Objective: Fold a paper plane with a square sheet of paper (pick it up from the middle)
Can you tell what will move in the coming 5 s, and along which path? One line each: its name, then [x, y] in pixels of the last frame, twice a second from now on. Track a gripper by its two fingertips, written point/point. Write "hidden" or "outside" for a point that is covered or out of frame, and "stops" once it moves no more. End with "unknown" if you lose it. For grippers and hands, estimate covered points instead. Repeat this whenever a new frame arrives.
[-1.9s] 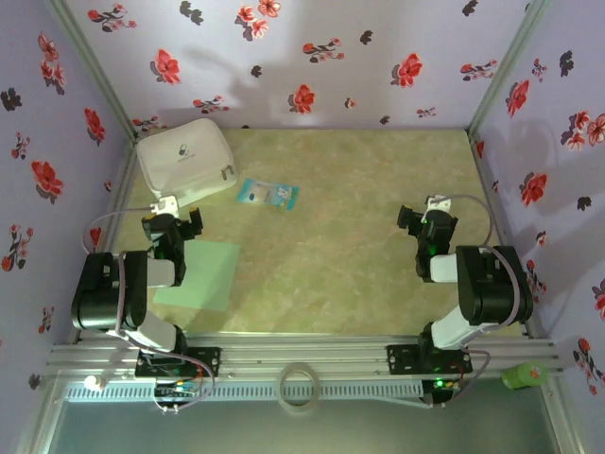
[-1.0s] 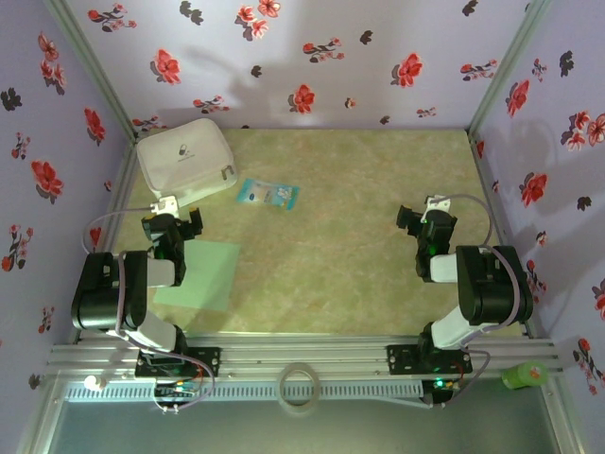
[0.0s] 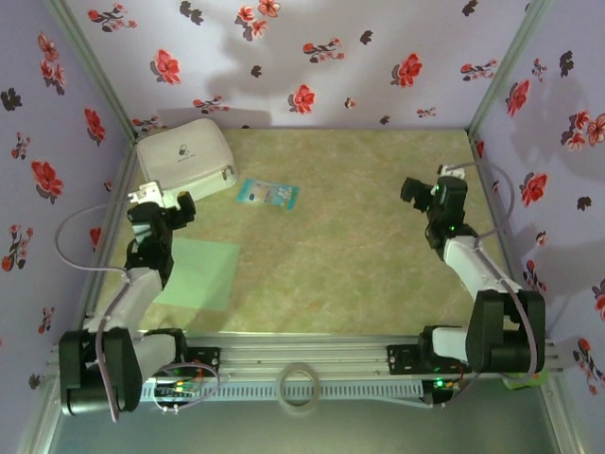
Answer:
light green paper sheet: [198, 273] [198, 273] [198, 273] [221, 269] [244, 264] [253, 262] [253, 262] [254, 262] stops
robot's left gripper: [147, 204]/[181, 194] [170, 253]/[199, 235] [185, 266]/[212, 248] [205, 276]/[231, 259] [250, 265]/[275, 249] [250, 238]/[283, 230] [237, 254]/[269, 256] [245, 263]/[278, 264] [266, 253]/[299, 250] [251, 236]/[285, 236] [246, 242]/[279, 239]
robot's right gripper: [413, 183]/[444, 193] [361, 204]/[385, 218] [350, 212]/[373, 226] [349, 214]/[372, 229] [350, 214]/[374, 229] [351, 216]/[375, 231] [351, 216]/[376, 231] [354, 217]/[379, 232] [357, 219]/[383, 233] [353, 213]/[381, 223] [342, 219]/[370, 227]

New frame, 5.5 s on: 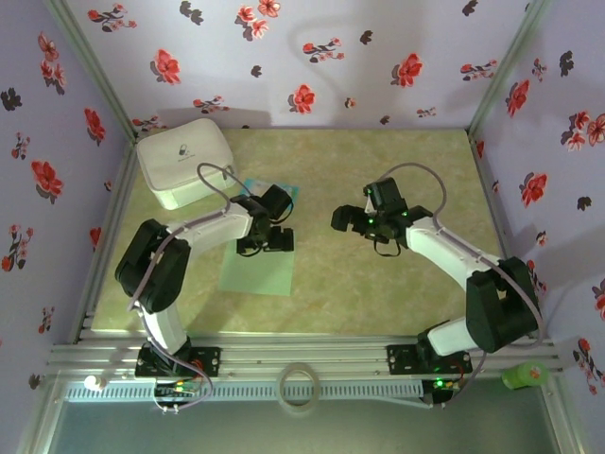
light green paper sheet: [259, 261] [259, 261] [259, 261] [259, 261] [259, 261] [259, 261] [259, 261] [261, 261] [265, 261] [273, 254] [290, 243]
robot's left gripper: [252, 248]/[284, 246] [253, 250]/[285, 249] [251, 255]/[284, 255] [251, 257]/[283, 257] [248, 256]/[281, 255] [243, 254]/[275, 255] [244, 257]/[275, 259] [246, 257]/[275, 259] [258, 258]/[274, 259] [266, 249]/[278, 249] [284, 239]/[296, 238]
robot's right gripper: [337, 222]/[365, 231] [336, 230]/[365, 238] [334, 237]/[362, 245] [331, 239]/[360, 246] [331, 238]/[361, 245] [324, 240]/[354, 246] [319, 239]/[349, 244] [319, 239]/[349, 244] [322, 236]/[352, 240] [332, 225]/[363, 229] [343, 221]/[373, 229]

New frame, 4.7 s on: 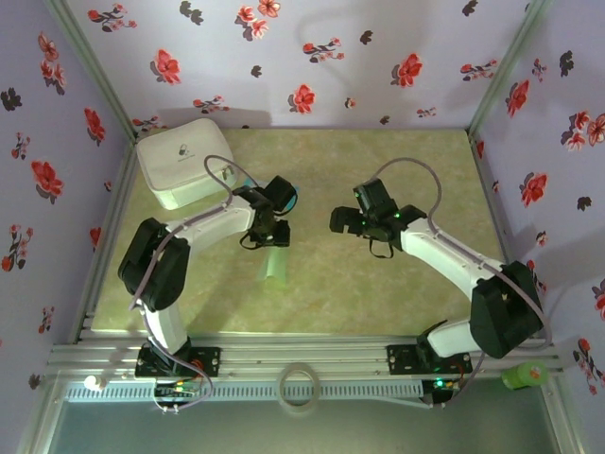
light green paper sheet: [277, 249] [299, 239] [306, 243] [310, 248] [306, 251] [301, 253] [295, 255] stops
robot's left gripper: [271, 243]/[283, 243] [291, 237]/[303, 235] [304, 238]/[315, 235] [302, 246]/[312, 242] [295, 249]/[308, 244] [285, 254]/[304, 248] [274, 250]/[294, 246] [271, 255]/[291, 250] stops
robot's right gripper: [339, 221]/[370, 227] [342, 220]/[372, 229] [333, 223]/[361, 232] [333, 221]/[361, 231] [333, 222]/[361, 234] [332, 223]/[360, 235] [325, 226]/[350, 238] [320, 232]/[333, 239] [313, 242]/[316, 243] [305, 255]/[306, 255] [305, 257]/[306, 257]

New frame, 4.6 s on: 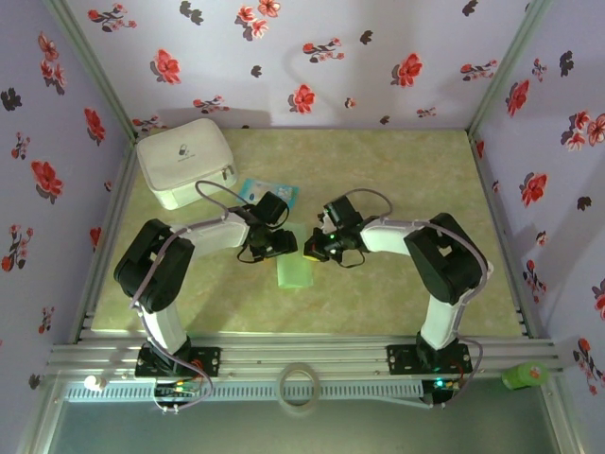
robot's right gripper: [304, 255]/[304, 255] [307, 256]/[307, 256] [308, 257]/[308, 257] [307, 256]/[308, 257] [304, 253]/[309, 254] [334, 233]/[340, 236] [334, 234]/[340, 238] [331, 235]/[338, 239] [329, 239]/[335, 243] stops

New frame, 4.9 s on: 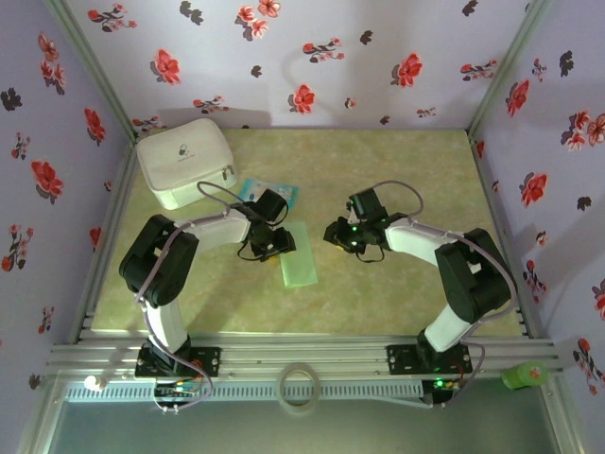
light green paper sheet: [297, 254] [297, 254] [297, 254] [297, 254] [297, 254] [298, 254] [306, 256] [317, 255] stops
robot's left gripper: [276, 256]/[290, 251] [276, 256]/[290, 251] [276, 256]/[290, 251] [276, 256]/[290, 251] [276, 256]/[290, 251] [276, 257]/[290, 252] [277, 252]/[295, 246] [303, 236]/[306, 234] [315, 244]/[316, 244] [313, 252]/[313, 252] [308, 256]/[308, 256]
robot's right gripper: [326, 239]/[333, 243] [320, 241]/[327, 244] [318, 241]/[325, 244] [312, 248]/[312, 248] [307, 250]/[307, 250] [303, 255]/[303, 255] [309, 257]/[310, 257] [327, 256]/[327, 256] stops

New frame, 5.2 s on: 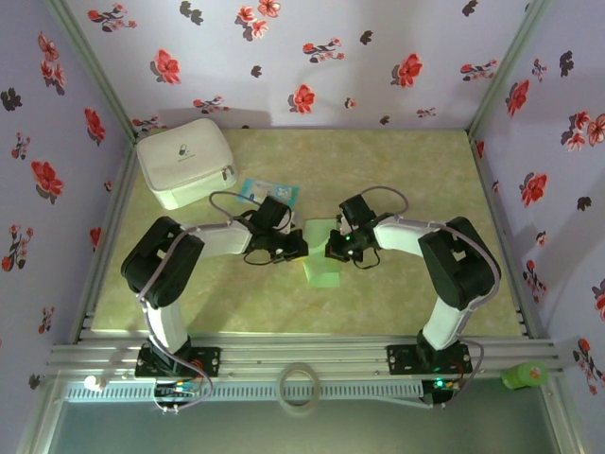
robot's left gripper: [308, 254]/[308, 254] [315, 255]/[316, 255] [308, 265]/[309, 265] [317, 260]/[318, 259] [310, 275]/[310, 274] [316, 268]/[316, 268] [317, 279]/[317, 279] [311, 289]/[311, 289] [308, 265]/[308, 265] [313, 242]/[314, 241] [312, 248]/[313, 248]

